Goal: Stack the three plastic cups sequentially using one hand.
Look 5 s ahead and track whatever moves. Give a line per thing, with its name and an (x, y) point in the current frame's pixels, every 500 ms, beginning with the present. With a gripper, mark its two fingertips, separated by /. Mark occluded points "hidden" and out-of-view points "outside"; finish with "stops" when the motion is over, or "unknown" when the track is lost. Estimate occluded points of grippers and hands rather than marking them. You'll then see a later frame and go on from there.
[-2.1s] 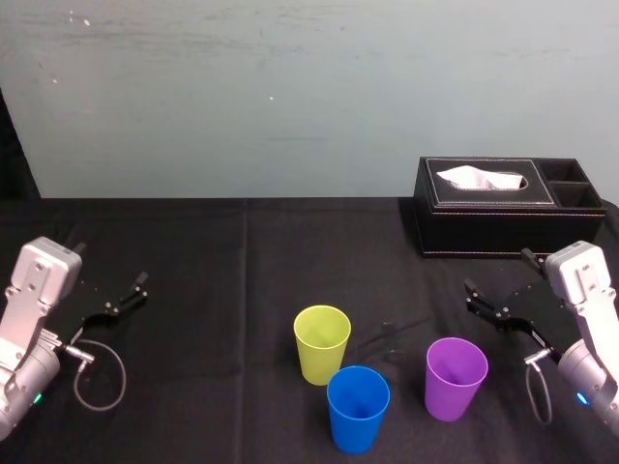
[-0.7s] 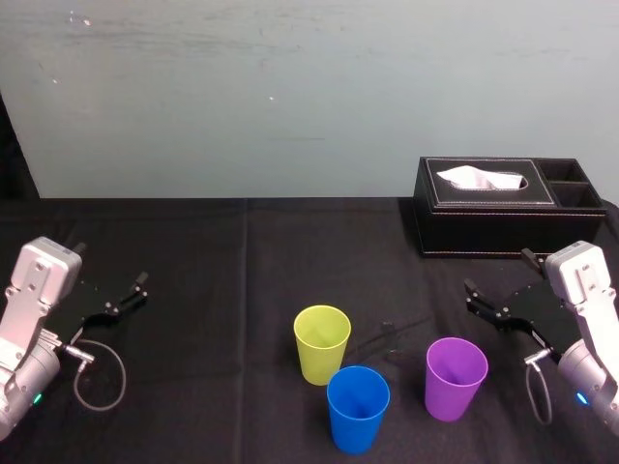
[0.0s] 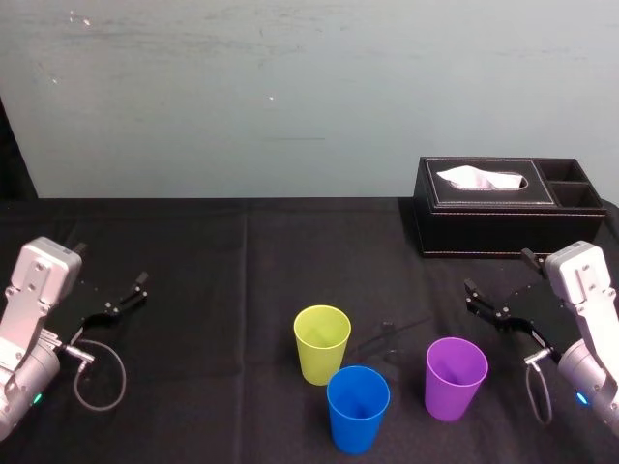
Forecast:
robot's right gripper: (469, 279)/(522, 253) (471, 274)/(525, 248) (498, 279)/(554, 255) (536, 350)/(590, 324) (500, 429)/(549, 394) (455, 421)/(504, 388) (441, 403)/(491, 374) (430, 391)/(479, 362) (424, 382)/(473, 355) (420, 383)/(468, 355) (418, 383)/(466, 356)

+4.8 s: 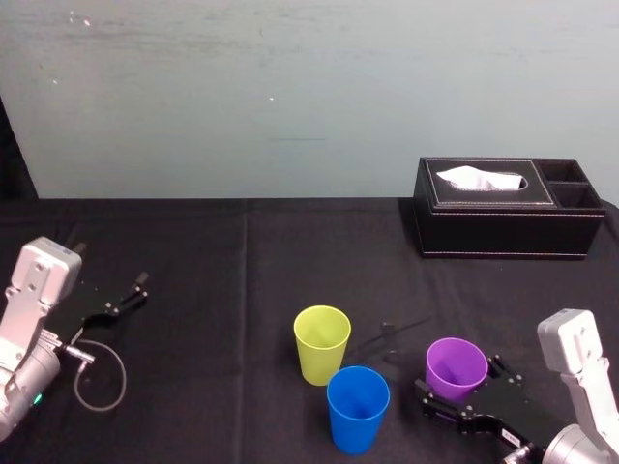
purple plastic cup: (455, 379) (455, 379) (454, 378) (453, 347) (420, 288) (365, 278) (338, 285) (333, 291) (329, 297) (324, 303) (322, 322)
robot's right gripper: (418, 383)/(466, 355) (419, 382)/(465, 356) (424, 378)/(459, 358) (423, 345)/(458, 325) (388, 287)/(422, 268) (334, 280)/(368, 259) (307, 287)/(341, 265) (299, 294)/(332, 272) (297, 298)/(330, 277) (296, 306)/(328, 284) (294, 307)/(331, 283)

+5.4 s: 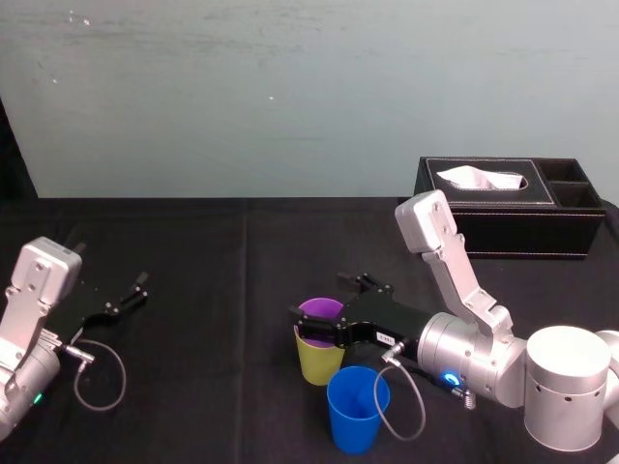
robot's right gripper: (291, 310)/(336, 280) (309, 286)/(355, 257) (370, 330)/(416, 297) (417, 418)/(462, 377) outside/(454, 422) outside/(426, 423) (363, 461)/(409, 419) (348, 450)/(395, 410) (343, 435)/(392, 398) (337, 427)/(386, 391) (329, 423)/(378, 386)

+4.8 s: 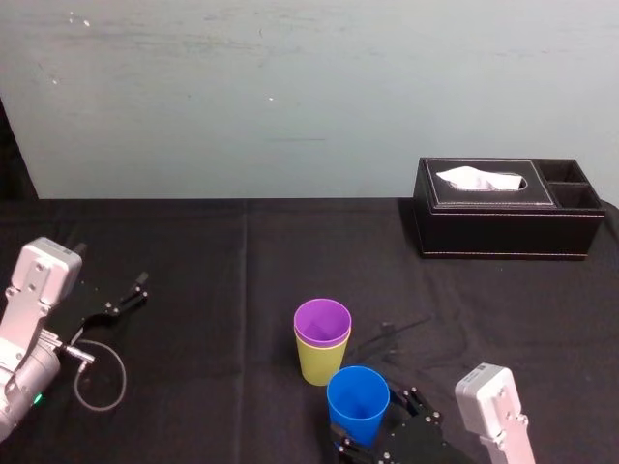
blue plastic cup: (357, 408) (357, 408) (357, 408) (359, 402) (362, 392) (366, 383) (351, 330) (338, 286) (333, 282) (329, 286) (327, 285)
robot's right gripper: (333, 424)/(382, 388) (325, 423)/(374, 385) (323, 418)/(372, 381) (323, 417)/(372, 381) (329, 411)/(365, 385) (335, 392)/(370, 362) (325, 333)/(361, 300) (305, 291)/(341, 261) (301, 291)/(336, 262) (300, 294)/(334, 267) (297, 295)/(332, 268)

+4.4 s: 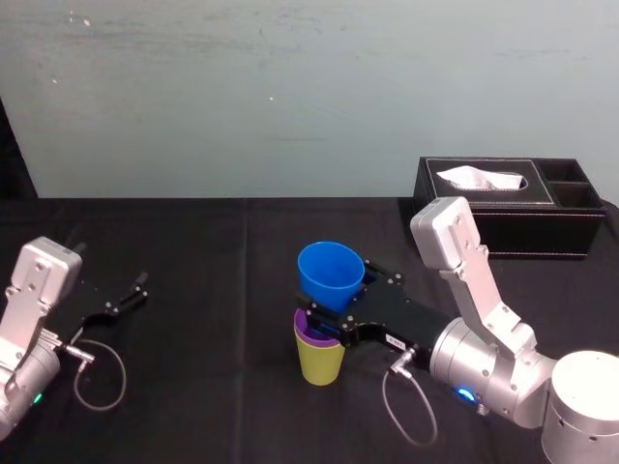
blue plastic cup: (330, 286) (328, 285) (326, 284) (323, 283) (319, 287) (322, 296) (322, 310) (322, 325) (322, 331) stops
robot's right gripper: (300, 294)/(335, 266) (298, 296)/(332, 268) (297, 294)/(330, 267) (295, 289)/(328, 263) (291, 293)/(324, 267) (294, 303)/(327, 277) (299, 310)/(331, 284) (296, 314)/(335, 282) (297, 301)/(344, 265) (373, 261)/(429, 243) (392, 297)/(447, 282)

